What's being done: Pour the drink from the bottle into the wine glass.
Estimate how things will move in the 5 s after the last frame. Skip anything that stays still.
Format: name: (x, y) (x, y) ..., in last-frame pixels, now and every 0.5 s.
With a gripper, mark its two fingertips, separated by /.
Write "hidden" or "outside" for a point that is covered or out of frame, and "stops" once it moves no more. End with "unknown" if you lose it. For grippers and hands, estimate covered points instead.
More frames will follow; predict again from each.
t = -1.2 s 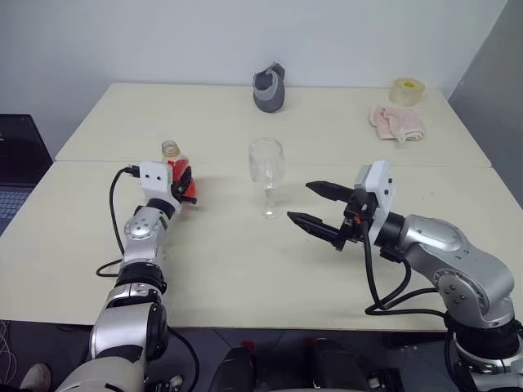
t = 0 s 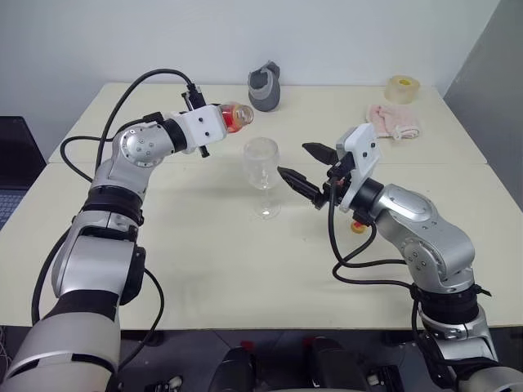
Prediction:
plastic bottle of red drink: (216, 121) (214, 118) (219, 114) (219, 112) (215, 110) (212, 107) (212, 104) (207, 99) (194, 96) (175, 126) (174, 160)
left gripper: (209, 110)/(219, 122) (223, 103)/(219, 124) (234, 101)/(222, 125) (233, 100)/(220, 124) (229, 97)/(217, 122) (227, 94)/(214, 119) (227, 89)/(214, 115) (215, 86)/(212, 108) (189, 87)/(208, 101) (162, 120)/(190, 124) (159, 153)/(188, 155)
right gripper: (277, 167)/(302, 145) (276, 160)/(302, 138) (276, 155)/(302, 132) (277, 152)/(304, 131) (277, 152)/(304, 131) (277, 154)/(304, 133) (278, 157)/(304, 136) (280, 164)/(306, 142) (286, 178)/(310, 154) (290, 207)/(309, 177) (289, 230)/(306, 198)

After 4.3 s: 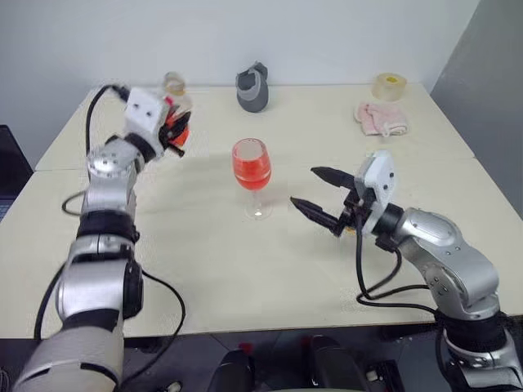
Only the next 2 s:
plastic bottle of red drink: (175, 112) (174, 147) (173, 181) (173, 183) (177, 182)
left gripper: (163, 106)/(191, 112) (161, 140)/(189, 143) (158, 173)/(186, 174) (152, 182)/(197, 183) (157, 219)/(195, 220)
right gripper: (290, 198)/(311, 169) (289, 220)/(307, 190) (288, 243)/(304, 211) (290, 240)/(306, 210) (324, 240)/(346, 220)

